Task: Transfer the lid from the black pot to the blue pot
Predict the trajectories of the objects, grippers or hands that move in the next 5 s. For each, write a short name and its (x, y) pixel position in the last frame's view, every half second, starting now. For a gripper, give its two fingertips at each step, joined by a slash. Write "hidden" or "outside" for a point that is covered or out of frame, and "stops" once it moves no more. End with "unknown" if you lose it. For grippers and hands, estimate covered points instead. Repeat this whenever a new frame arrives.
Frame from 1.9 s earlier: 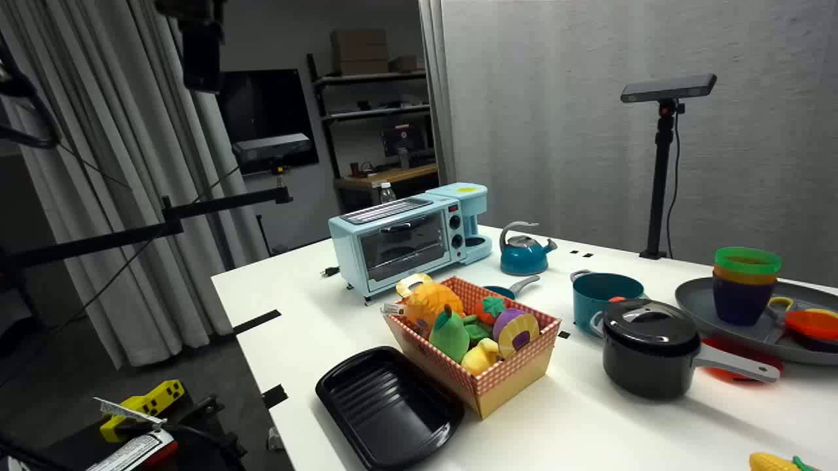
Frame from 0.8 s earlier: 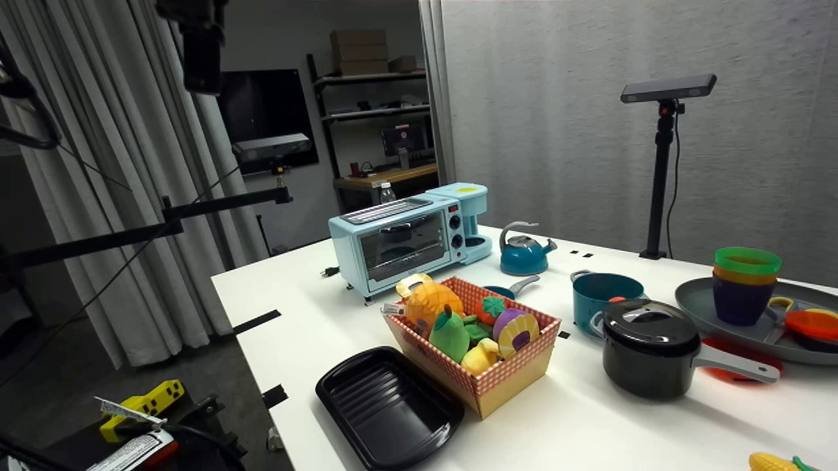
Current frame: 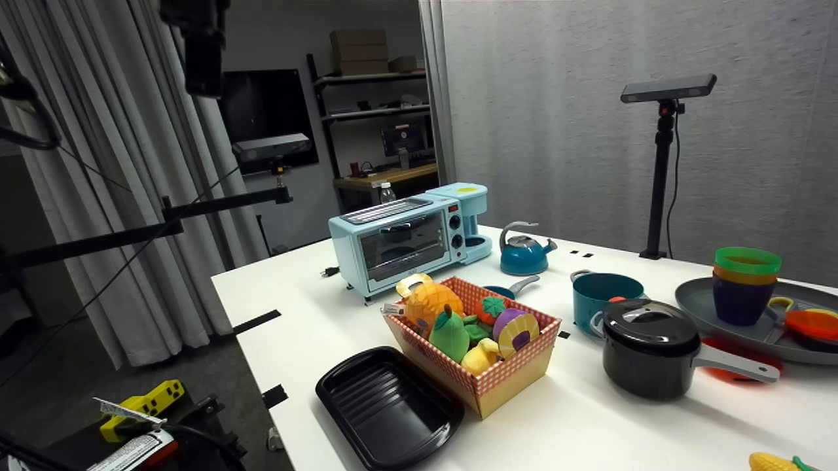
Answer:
gripper: (186, 19)/(204, 90) (187, 20)/(206, 91) (187, 21)/(206, 92) (185, 21)/(206, 92) (200, 20)/(225, 92) (220, 24)/(247, 95) (220, 25)/(247, 95) (237, 28)/(258, 94) (259, 41)/(276, 96) (253, 50)/(274, 102) (266, 53)/(285, 103)

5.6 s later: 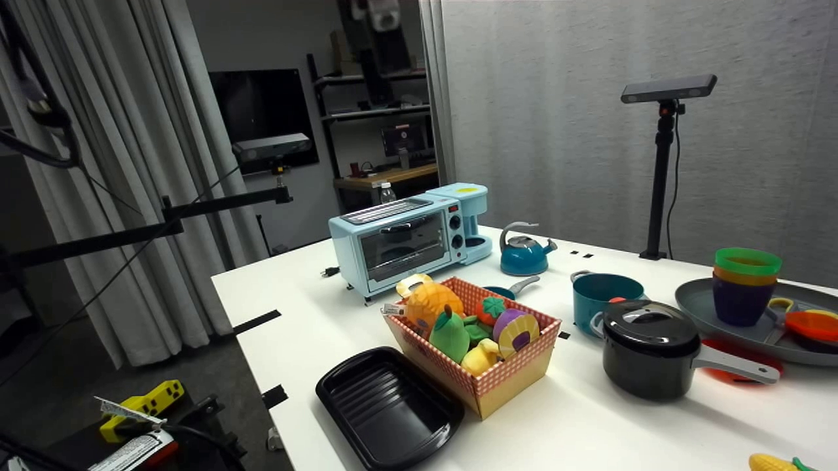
gripper: (396, 68)/(384, 101) (510, 122)/(473, 136) (549, 129)/(507, 141) (548, 133)/(507, 144) (571, 156)/(532, 161) (592, 207)/(556, 201) (631, 236)/(589, 228) (648, 261)/(603, 249) (654, 281)/(609, 265) (657, 302)/(613, 283) (673, 316)/(627, 295)

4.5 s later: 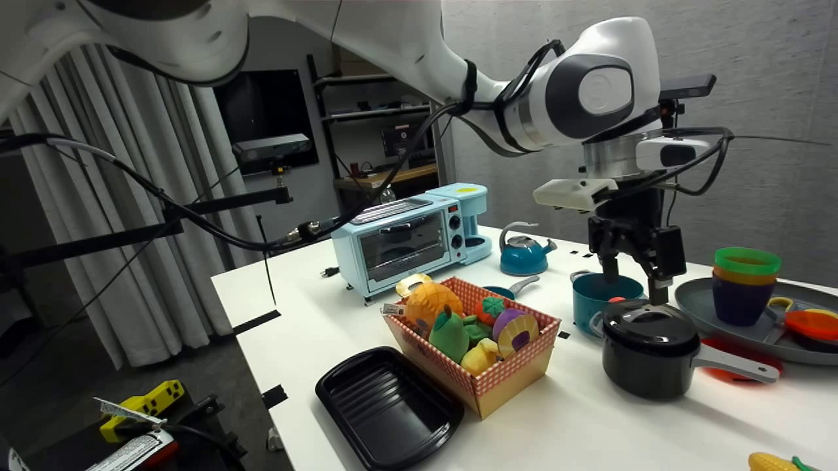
glass pot lid: (649, 323) (649, 323) (649, 323) (646, 296) (643, 269) (637, 242) (585, 221) (591, 243) (595, 259) (599, 273) (602, 278)
gripper: (658, 303)/(614, 284) (673, 317)/(628, 296) (673, 324)/(630, 303) (663, 320)/(642, 309) (660, 311)/(653, 307) (645, 237)/(639, 235) (593, 216)/(588, 214) (596, 237)/(591, 235) (601, 254)/(596, 252) (605, 270)/(600, 268) (607, 272)/(602, 269)

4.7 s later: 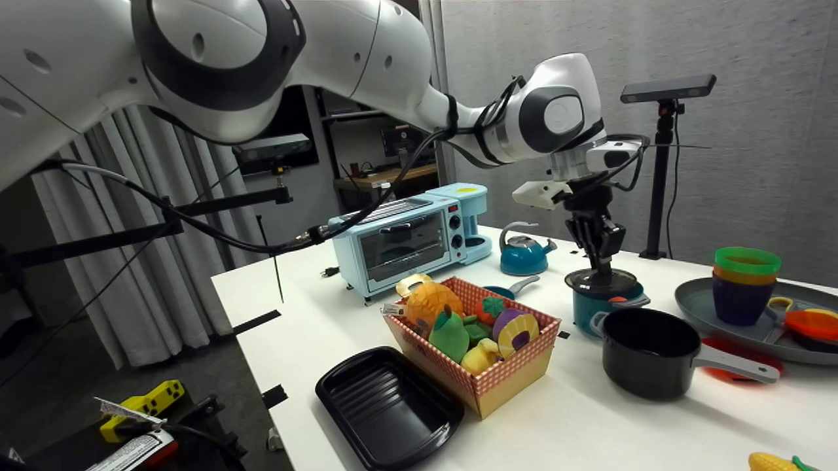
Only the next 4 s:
gripper: (606, 275)/(601, 272) (608, 269)/(603, 267) (612, 273)/(606, 270) (624, 270)/(601, 259) (637, 245)/(606, 234) (631, 222)/(596, 215) (616, 205)/(576, 202) (585, 207)/(541, 205) (530, 227)/(488, 221)

